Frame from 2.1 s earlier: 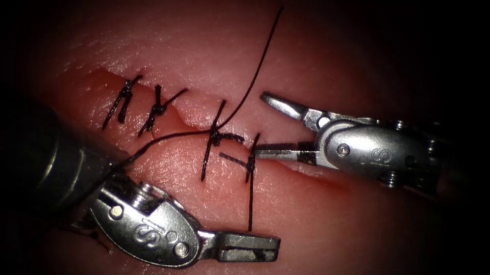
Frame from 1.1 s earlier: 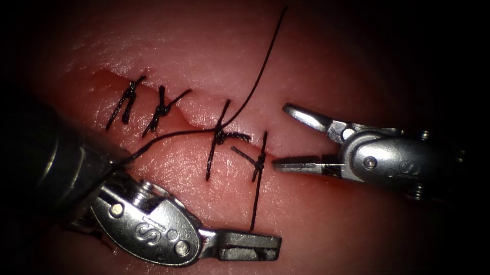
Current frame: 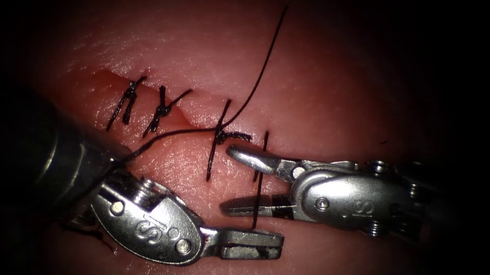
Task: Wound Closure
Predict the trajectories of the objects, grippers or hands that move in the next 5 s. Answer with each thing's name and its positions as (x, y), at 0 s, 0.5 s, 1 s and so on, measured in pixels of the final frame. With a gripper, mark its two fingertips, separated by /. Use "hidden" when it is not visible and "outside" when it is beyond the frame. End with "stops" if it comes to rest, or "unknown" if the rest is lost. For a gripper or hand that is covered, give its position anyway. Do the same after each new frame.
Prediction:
long black suture thread: (188, 131) (188, 131) (188, 132) (190, 136) (194, 135) (215, 137) (232, 137) stops
thin black suture tail: (256, 209) (256, 209) (256, 211) (256, 216) (263, 220) (302, 239) (332, 255) (325, 256) (318, 257) (323, 257) (325, 257)
left gripper: (283, 238)/(280, 254) (283, 238)/(281, 254) (283, 240)/(281, 257) (284, 248)/(281, 264) (283, 248)/(280, 264) outside outside outside (230, 229)/(234, 274) (192, 203)/(197, 263) (190, 188)/(191, 256)
right gripper: (227, 150)/(220, 207) (206, 143)/(201, 199) (199, 142)/(194, 189) (203, 156)/(199, 175) (249, 131)/(234, 188) (319, 115)/(298, 171) (374, 103)/(348, 158) (371, 105)/(344, 159) (367, 107)/(340, 161) (362, 105)/(336, 160) (359, 105)/(333, 160)

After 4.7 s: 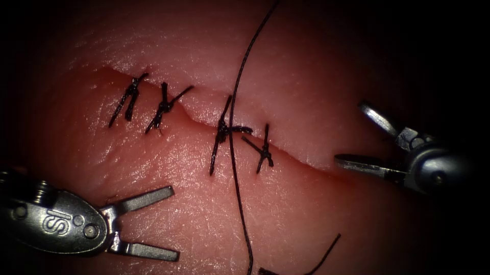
long black suture thread: (231, 137) (231, 138) (232, 139) (240, 140) (279, 144) (318, 148) (349, 143) (335, 138) stops
left gripper: (172, 190)/(178, 257) (201, 186)/(200, 256) (230, 181)/(221, 256) (256, 165)/(242, 238) (273, 102)/(265, 146) (290, 38)/(287, 54) outside outside (234, 0)/(230, 21) (270, 63)/(254, 144) (318, 121)/(287, 223)
right gripper: (361, 105)/(335, 160) (358, 106)/(332, 160) (356, 107)/(330, 161) (354, 108)/(328, 162) (353, 108)/(328, 163) (353, 109)/(328, 164) (354, 111)/(328, 165) stops

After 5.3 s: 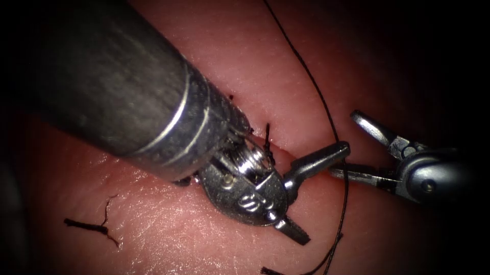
long black suture thread: (336, 137) (324, 137) (312, 137) (271, 133) (245, 136) (236, 131) (261, 145) (302, 171) (309, 179) stops
left gripper: (348, 147)/(308, 241) (343, 163)/(319, 220) (338, 179)/(330, 199) (320, 70)/(316, 81) (329, 0)/(328, 5) outside outside outside (260, 6)/(266, 80) (235, 28)/(245, 130) (209, 81)/(228, 196)
right gripper: (352, 114)/(328, 170) (352, 114)/(328, 170) (352, 115)/(328, 170) (353, 116)/(328, 172) (353, 119)/(328, 174) (350, 121)/(326, 175) (350, 121)/(326, 176) (350, 122)/(325, 176) (349, 123)/(324, 176) (346, 124)/(322, 177) (345, 125)/(321, 178)

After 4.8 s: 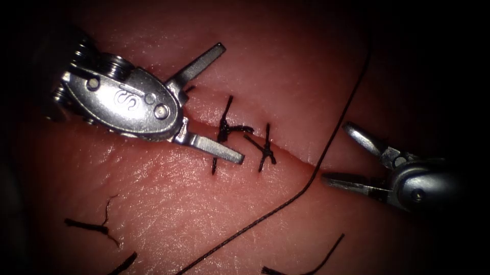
long black suture thread: (310, 182) (311, 182) (312, 182) (317, 184) (339, 197) (321, 179) (275, 101) (264, 50) (277, 34) (290, 19) (316, 16)
curved suture needle: hidden hidden hidden hidden hidden hidden hidden hidden hidden (60, 141) (84, 142)
thick curved thread scrap: (120, 268) (120, 268) hidden hidden hidden (111, 271) (106, 269) stops
left gripper: (224, 47)/(243, 159) (187, 131)/(207, 253) (199, 191)/(203, 274) (219, 247)/(215, 274) (223, 262)/(221, 274) (257, 208)/(258, 218) (314, 67)/(315, 77) outside outside outside outside

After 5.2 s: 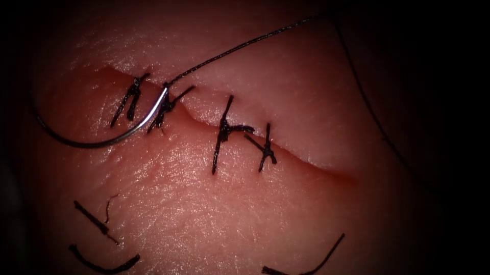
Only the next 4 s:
long black suture thread: (331, 19) (345, 57) (335, 56) (325, 54) (322, 55) (323, 57) (324, 60) (325, 63) (325, 67)
curved suture needle: (100, 144) (193, 127) (190, 124) (187, 120) stops
left gripper: outside outside outside outside outside (385, 37)/(387, 171) (318, 53)/(313, 192) (221, 81)/(219, 225) (161, 81)/(165, 218)
right gripper: outside (417, 194)/(383, 233) (400, 172)/(367, 215) (383, 149)/(352, 197) (390, 146)/(358, 192) (413, 154)/(378, 196) (376, 221)/(375, 189) (324, 225)/(327, 165) (307, 202)/(312, 134)

